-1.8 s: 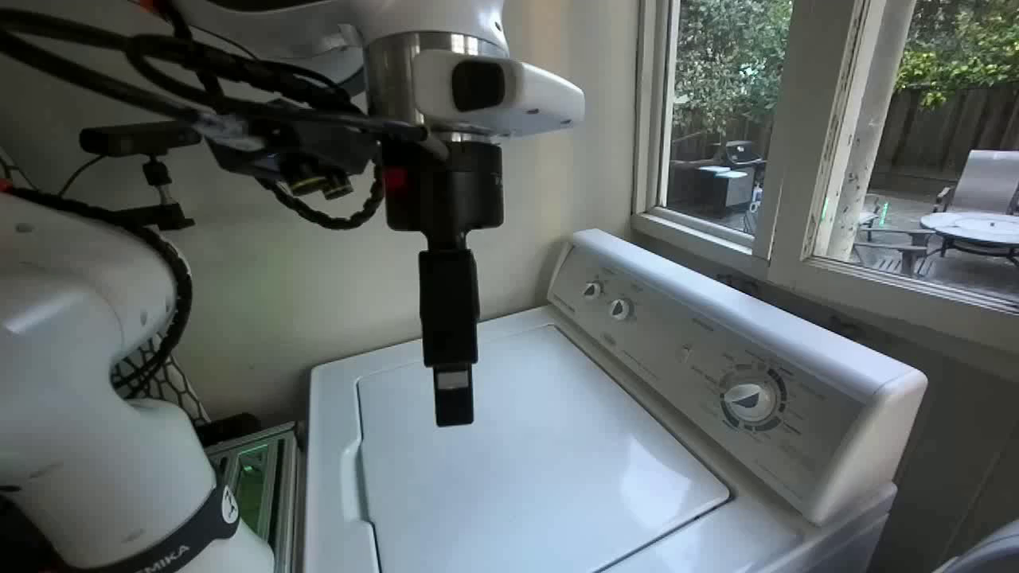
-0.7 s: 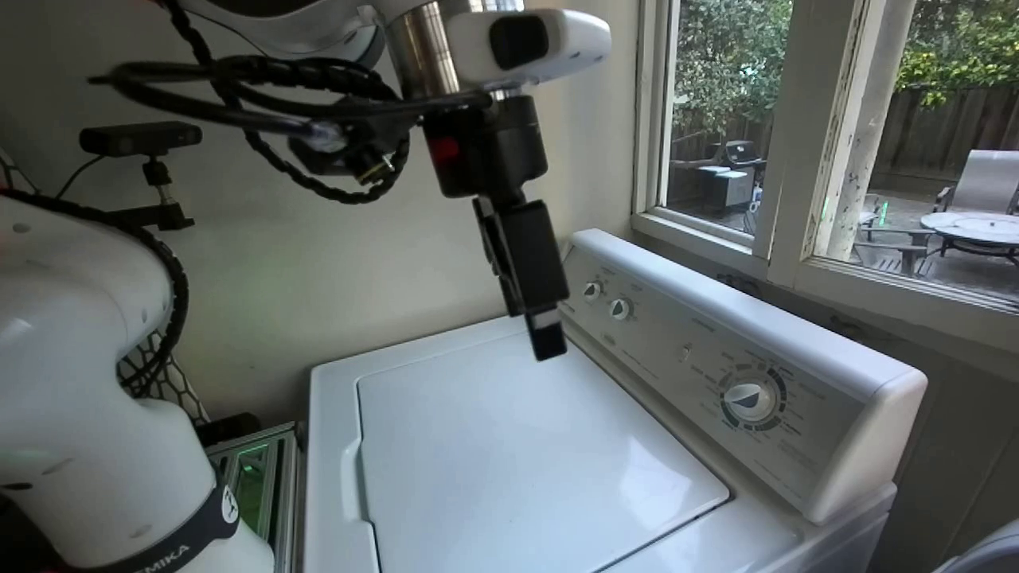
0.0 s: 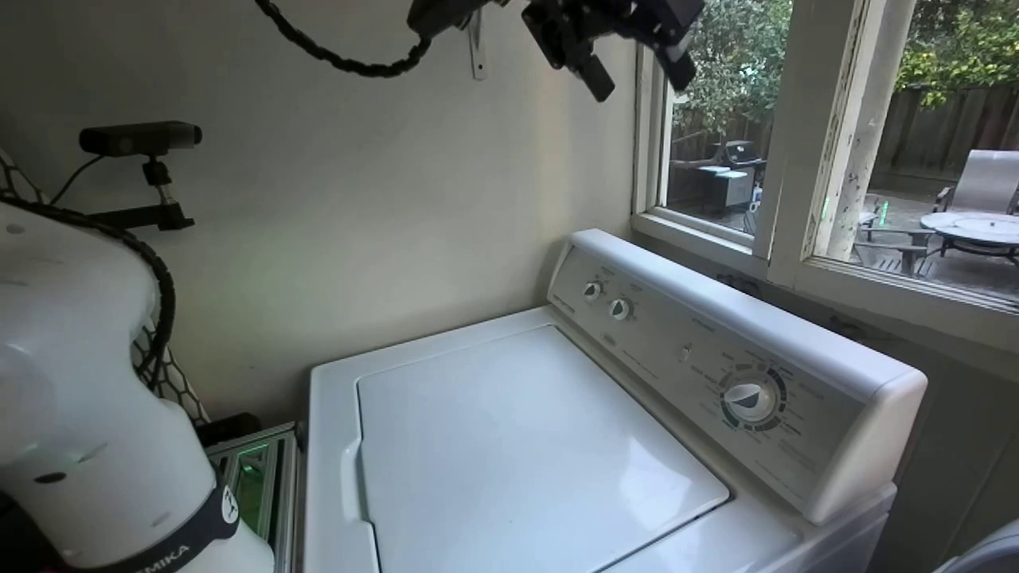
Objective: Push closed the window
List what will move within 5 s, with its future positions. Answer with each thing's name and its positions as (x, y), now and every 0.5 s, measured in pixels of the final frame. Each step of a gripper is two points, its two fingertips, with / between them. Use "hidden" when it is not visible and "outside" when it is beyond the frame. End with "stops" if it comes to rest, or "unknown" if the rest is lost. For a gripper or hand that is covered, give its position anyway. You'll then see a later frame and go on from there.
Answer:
black robot gripper: (685, 88)/(605, 99) (701, 49)/(618, 68) outside outside outside outside outside outside outside outside outside

